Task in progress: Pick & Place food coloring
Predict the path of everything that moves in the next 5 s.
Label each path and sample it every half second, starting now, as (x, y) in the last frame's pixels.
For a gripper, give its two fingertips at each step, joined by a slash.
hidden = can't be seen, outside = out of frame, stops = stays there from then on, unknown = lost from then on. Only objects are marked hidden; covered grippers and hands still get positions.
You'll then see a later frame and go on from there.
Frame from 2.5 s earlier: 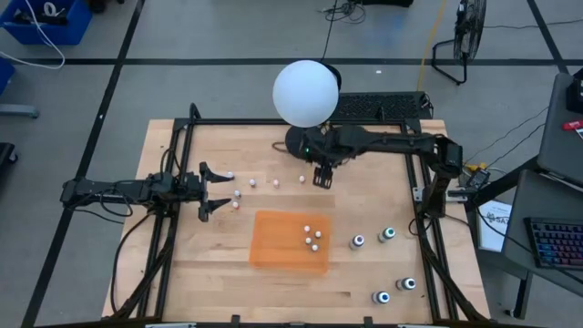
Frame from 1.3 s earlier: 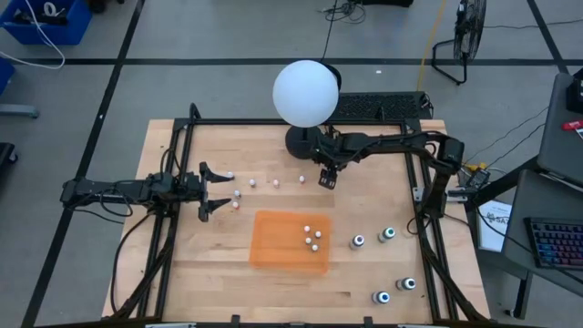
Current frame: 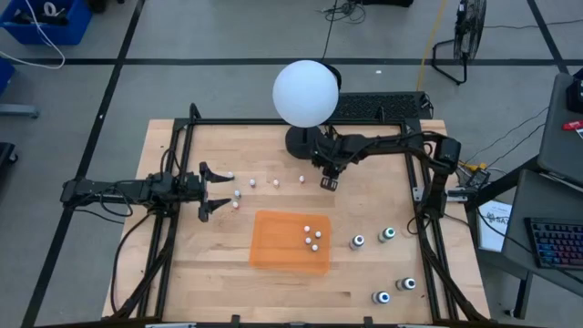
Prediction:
small white-capped bottle: (318, 234) (318, 234) (318, 234) hidden hidden hidden hidden (322, 246) stops
robot's right gripper: (325, 171)/(326, 168) (317, 193)/(317, 189) (313, 224)/(313, 221) (315, 224)/(315, 221) (312, 230)/(312, 223) (313, 230)/(313, 221) (308, 210)/(308, 198) (297, 172)/(299, 160) (300, 177)/(301, 166) (301, 180)/(302, 170) (300, 180)/(301, 174)

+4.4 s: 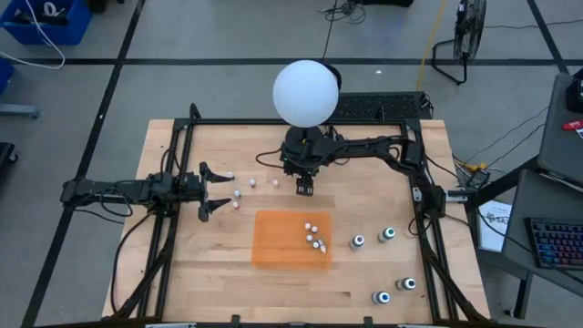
robot's right gripper: (301, 180)/(302, 170) (300, 181)/(301, 174) (300, 179)/(300, 176) (314, 213)/(314, 210) (319, 222)/(319, 219) (319, 224)/(319, 221) (319, 227)/(319, 217) (324, 221)/(324, 209) (347, 207)/(347, 193) (367, 190)/(367, 176) (367, 194)/(365, 181)

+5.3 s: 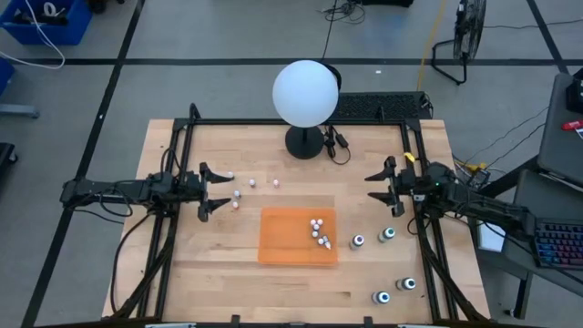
robot's left gripper: (232, 180)/(233, 199) (232, 180)/(232, 197) (233, 181)/(238, 192) (232, 196)/(244, 207) (225, 200)/(241, 208) (228, 199)/(241, 209) (233, 200)/(245, 212) (230, 202)/(243, 214) (232, 206)/(238, 212) (235, 205)/(240, 209) (237, 206)/(241, 210)

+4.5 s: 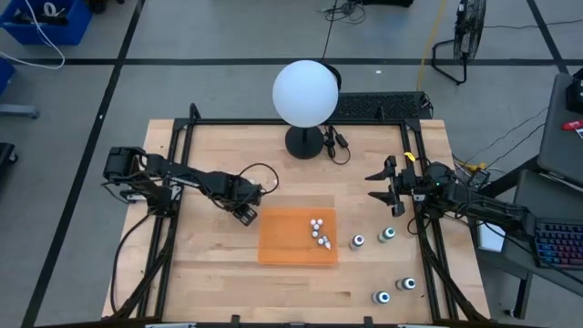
robot's left gripper: (235, 205)/(240, 209) (237, 206)/(241, 210) (243, 208)/(245, 212) (265, 201)/(268, 205) (279, 223)/(280, 227) (272, 222)/(275, 227) (273, 215)/(280, 229) (247, 188)/(256, 200) (230, 183)/(239, 194) (231, 190)/(239, 200) (232, 191)/(240, 199)

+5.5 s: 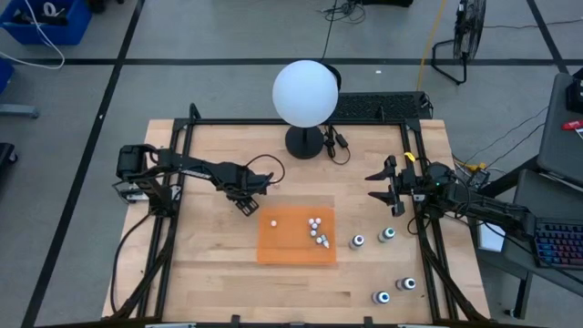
robot's left gripper: (234, 192)/(241, 200) (235, 195)/(237, 198) (253, 202)/(255, 206) (266, 222)/(267, 226) (267, 233)/(268, 237) (271, 231)/(274, 240) (258, 210)/(262, 219) (225, 167)/(233, 174) (226, 176)/(236, 185) (226, 171)/(236, 179) (226, 170)/(236, 178)

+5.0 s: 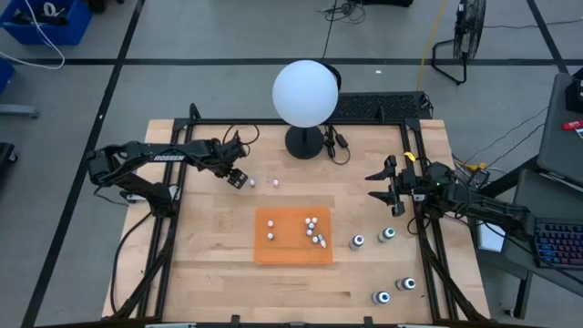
robot's left gripper: (226, 170)/(236, 178) (225, 172)/(235, 179) (226, 174)/(236, 182) (226, 178)/(233, 184) (226, 185)/(228, 187) (256, 193)/(258, 197) (265, 225)/(266, 229) (268, 222)/(270, 225) (290, 221)/(291, 225) (287, 225)/(288, 229) (288, 226)/(291, 236)

